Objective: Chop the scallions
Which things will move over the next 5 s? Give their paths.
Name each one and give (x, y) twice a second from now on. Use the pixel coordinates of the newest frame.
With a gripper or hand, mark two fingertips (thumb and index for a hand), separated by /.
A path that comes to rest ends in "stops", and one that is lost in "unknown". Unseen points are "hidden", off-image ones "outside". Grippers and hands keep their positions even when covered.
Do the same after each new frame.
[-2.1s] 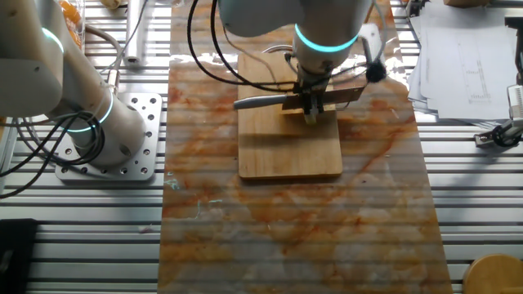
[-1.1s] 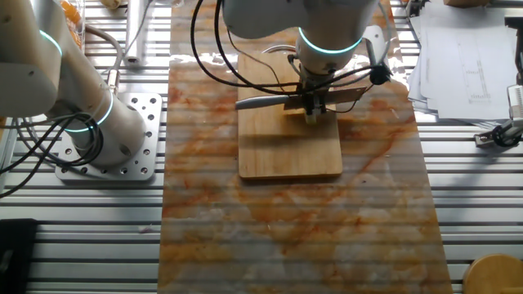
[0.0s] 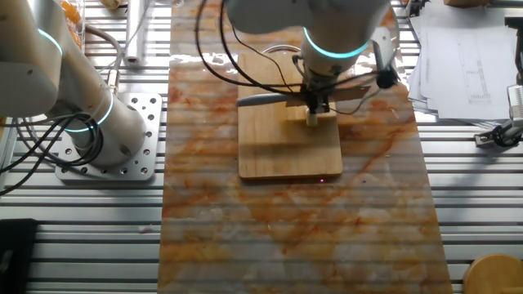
steel kitchen knife: (305, 97) (306, 98) (307, 98) (311, 99) (313, 98) (313, 97) stops

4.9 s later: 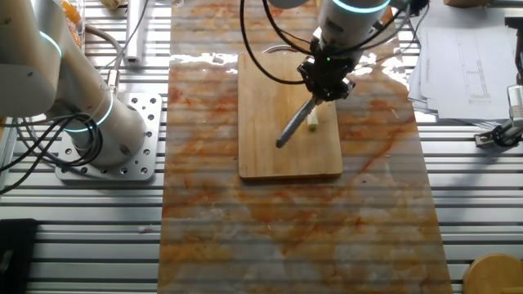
steel kitchen knife: (316, 96) (318, 96) (318, 97) (318, 97) (319, 96) (317, 97) (316, 98) (316, 102) (315, 109) stops
gripper: (317, 102)/(318, 102) (317, 103)/(317, 103) (317, 102)/(317, 102) (317, 102)/(318, 102) (317, 102)/(318, 102) (317, 102)/(318, 102) (315, 103)/(316, 103) (314, 105)/(315, 105) (316, 114)/(316, 114) stops

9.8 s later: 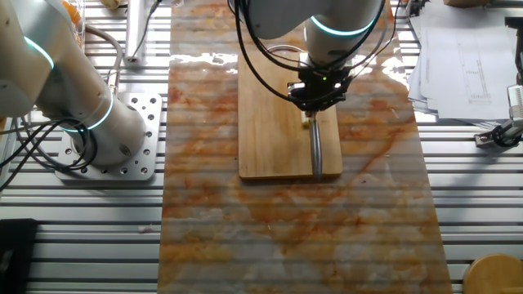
steel kitchen knife: (312, 112) (312, 117) (318, 120) (324, 123) (329, 126) (335, 129) (341, 132) (346, 135) (352, 138) (358, 141) (364, 144)
wooden cutting board: (288, 115) (288, 115) (290, 116) (291, 116) (292, 117) (293, 118) (294, 118) (295, 119) stops
pale green scallion segment: (307, 118) (308, 118) (313, 120) (317, 122) (321, 125) (326, 127) (330, 129) (335, 131) (339, 134) (344, 136) (348, 138)
gripper: (310, 114)/(310, 114) (308, 121)/(309, 121) (310, 123)/(310, 123) (316, 126)/(316, 126) (327, 132)/(327, 132) (343, 141)/(344, 141) (363, 150)/(363, 151) (382, 160)/(382, 160) (398, 166)/(399, 167) (410, 170)/(410, 170) (417, 171)/(417, 172)

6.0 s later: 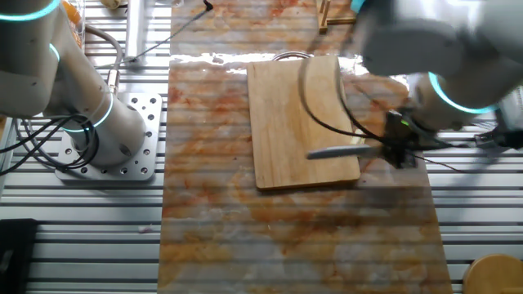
steel kitchen knife: (375, 150) (341, 133) (297, 113) (283, 107) stops
pale green scallion segment: (357, 143) (357, 143) (357, 143) (357, 143) (357, 143) (357, 143) (356, 143) (355, 143) (350, 139) (342, 131) (333, 123)
human hand: outside outside outside outside (384, 146)/(369, 152) (365, 137)/(353, 145) (353, 135)/(344, 144) (354, 135)/(344, 145) (356, 131)/(343, 143) (350, 129)/(338, 136) (345, 126)/(332, 129)
gripper: (384, 155)/(384, 156) (342, 135)/(342, 135) (300, 115)/(300, 116) (285, 108)/(285, 109) stops

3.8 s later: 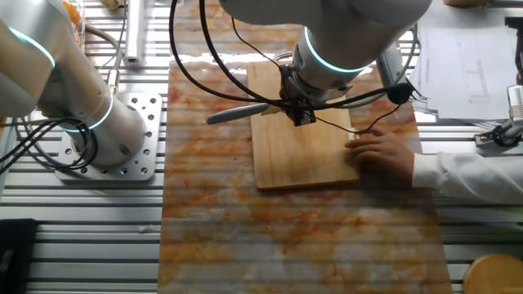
steel kitchen knife: (280, 105) (281, 105) (282, 105) (282, 105) (280, 104) (292, 101) (310, 98) (313, 101) (315, 106) (315, 108) (315, 112)
pale green scallion segment: (354, 142) (345, 134) (336, 126) (329, 120) stops
human hand: (358, 132)/(346, 145) (352, 130)/(340, 139) (347, 127)/(335, 132) (362, 130)/(349, 131) (422, 144)/(405, 145) outside outside outside outside outside outside
gripper: (286, 108)/(286, 109) (285, 108)/(286, 109) (285, 108)/(285, 108) (286, 108)/(287, 109) (286, 108)/(286, 109) (293, 107)/(293, 107) (314, 104)/(314, 104) (317, 106)/(317, 106) (317, 112)/(317, 112) (318, 114)/(318, 115) (319, 117)/(319, 117)

